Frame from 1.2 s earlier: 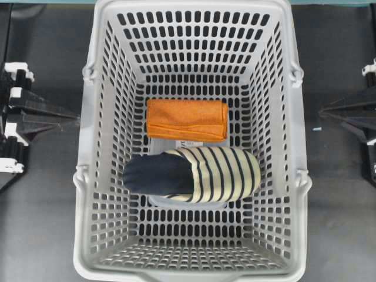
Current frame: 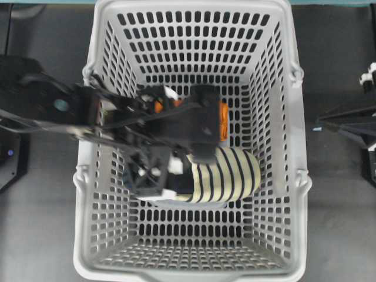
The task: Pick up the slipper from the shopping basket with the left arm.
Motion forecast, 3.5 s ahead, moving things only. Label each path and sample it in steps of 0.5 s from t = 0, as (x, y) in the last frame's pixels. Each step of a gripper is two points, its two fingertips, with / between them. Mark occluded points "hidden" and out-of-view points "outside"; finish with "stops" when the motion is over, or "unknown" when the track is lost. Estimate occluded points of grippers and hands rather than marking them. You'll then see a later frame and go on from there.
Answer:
striped slipper: (192, 175) (192, 175) (192, 175) (198, 175) (207, 166) (213, 160) (207, 159) (200, 159)
left gripper: (162, 183)/(169, 103) (186, 198)/(190, 124) (189, 204)/(189, 141) (189, 198)/(192, 143) (192, 190)/(199, 131) (196, 184)/(204, 123) (193, 184)/(201, 122) (189, 183)/(197, 122)

